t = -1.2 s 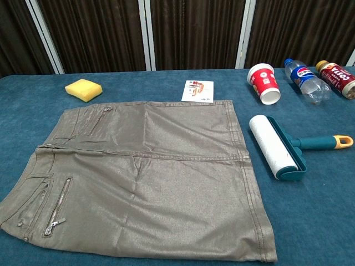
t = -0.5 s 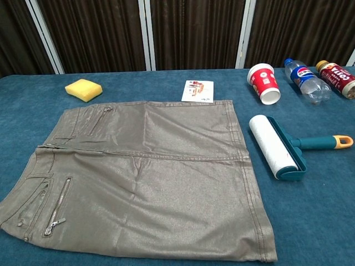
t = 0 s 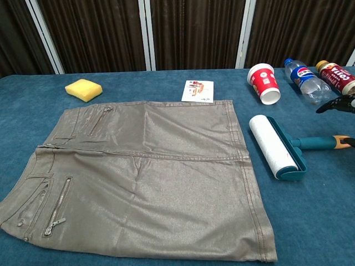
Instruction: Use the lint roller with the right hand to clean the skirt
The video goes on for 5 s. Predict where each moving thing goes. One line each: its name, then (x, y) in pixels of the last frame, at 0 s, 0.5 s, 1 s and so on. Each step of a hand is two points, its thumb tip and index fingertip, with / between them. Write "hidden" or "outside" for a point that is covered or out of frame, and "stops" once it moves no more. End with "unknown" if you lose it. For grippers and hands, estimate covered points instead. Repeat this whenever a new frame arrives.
teal lint roller with white roll: (288, 146) (288, 146) (286, 142) (271, 128) (221, 137) (178, 166) (163, 180) (214, 144) (192, 162) (152, 189) (195, 160)
right robot hand: (340, 141)/(316, 112) (321, 148)/(296, 127) (310, 142)/(293, 128) (297, 124)/(282, 113) (250, 122)/(234, 113) (208, 144)/(191, 136) (191, 155)/(173, 148) (238, 122)/(222, 116) (218, 138)/(201, 131) (179, 161)/(162, 155) (220, 137)/(205, 131)

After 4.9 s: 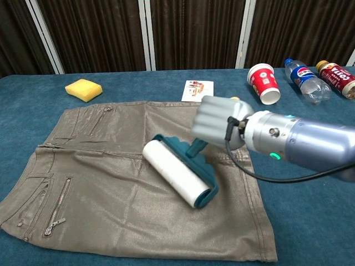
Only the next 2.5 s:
teal lint roller with white roll: (185, 165) (232, 140) (184, 168) (151, 191) (229, 141) (285, 135)
right robot hand: (211, 142)/(195, 136) (258, 119)/(242, 113) (211, 146)/(195, 139) (178, 167)/(161, 161) (255, 121)/(239, 115) (317, 124)/(300, 114)

